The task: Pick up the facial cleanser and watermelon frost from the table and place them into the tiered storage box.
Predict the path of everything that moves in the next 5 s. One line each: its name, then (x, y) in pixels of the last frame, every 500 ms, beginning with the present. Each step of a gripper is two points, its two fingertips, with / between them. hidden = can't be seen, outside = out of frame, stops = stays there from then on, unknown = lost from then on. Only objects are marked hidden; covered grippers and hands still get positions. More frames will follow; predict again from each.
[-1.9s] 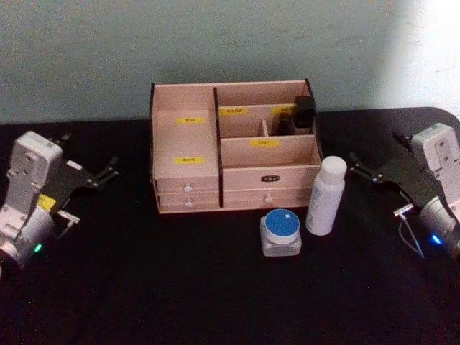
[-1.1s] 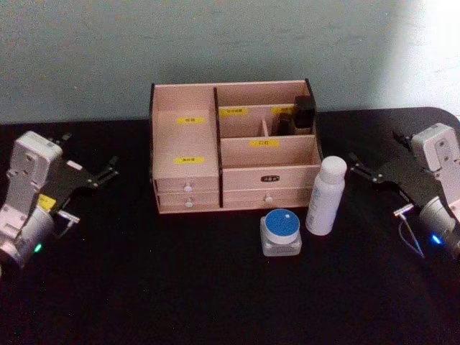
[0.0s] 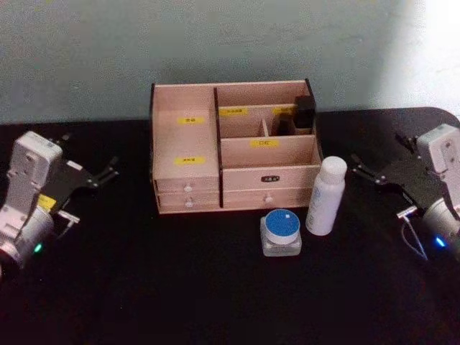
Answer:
white cleanser bottle: (326, 196) (326, 196) (326, 196) (326, 196) (326, 196) (326, 196) (327, 195) (329, 193) (332, 181) (336, 170) (318, 144)
robot's right gripper: (356, 155)/(398, 132) (370, 188)/(412, 163) (351, 218)/(389, 192) (326, 211)/(364, 188) (314, 197)/(352, 176) (311, 193)/(348, 172) (312, 192)/(347, 173) (318, 188)/(340, 176) (318, 188)/(341, 176) (326, 169)/(349, 155) (320, 130)/(343, 116)

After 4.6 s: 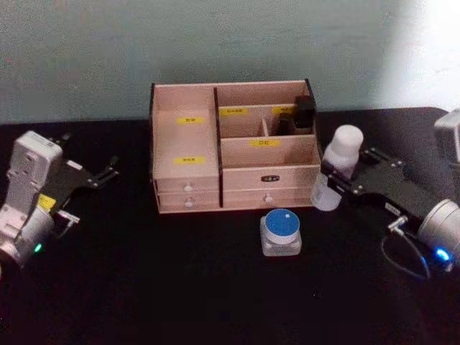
white cleanser bottle: (337, 168) (313, 138) (288, 108) (268, 89) (258, 89) (254, 93) (251, 98) (250, 105) (250, 112) (250, 116) (250, 116)
robot's right gripper: (327, 164)/(350, 149) (313, 121)/(336, 107) (280, 94)/(303, 80) (257, 80)/(279, 67) (248, 79)/(270, 68) (243, 82)/(264, 71) (241, 91)/(262, 79) (239, 104)/(259, 93) (239, 108)/(259, 97) (239, 112)/(259, 101) (236, 114)/(263, 100)

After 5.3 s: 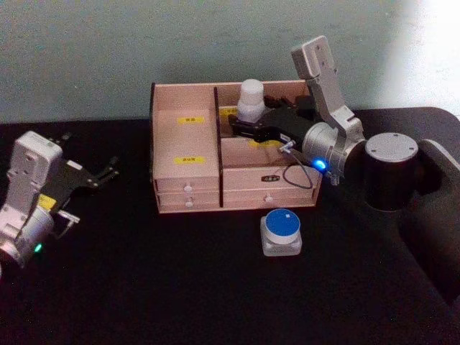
robot's right gripper: (233, 117)/(267, 98) (235, 111)/(270, 91) (255, 141)/(289, 116) (274, 196)/(302, 164) (279, 229)/(305, 196) (279, 239)/(305, 207) (275, 238)/(300, 206) (271, 238)/(296, 207) (267, 239)/(292, 207) (267, 239)/(292, 208) (269, 235)/(288, 211)

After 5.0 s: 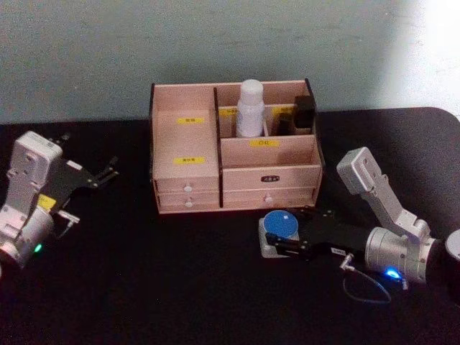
clear jar with blue lid: (280, 234) (279, 232) (276, 213) (259, 170) (234, 143) (217, 139) (201, 135) (190, 133) stops
robot's right gripper: (269, 235)/(288, 211) (270, 234)/(288, 212) (269, 218)/(287, 195) (252, 165)/(273, 143) (219, 132)/(240, 111) (189, 120)/(211, 100) (177, 124)/(199, 106) (178, 128)/(200, 111) (178, 129)/(201, 110) (175, 132)/(205, 108) (174, 119)/(205, 94)

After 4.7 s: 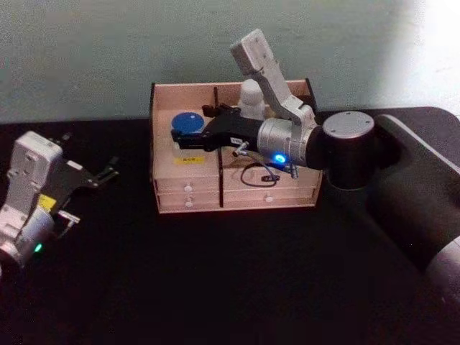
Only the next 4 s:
robot's right gripper: (175, 132)/(205, 108) (181, 95)/(213, 70) (264, 51)/(306, 33) (336, 90)/(382, 80) (334, 127)/(376, 119) (332, 134)/(374, 125) stops

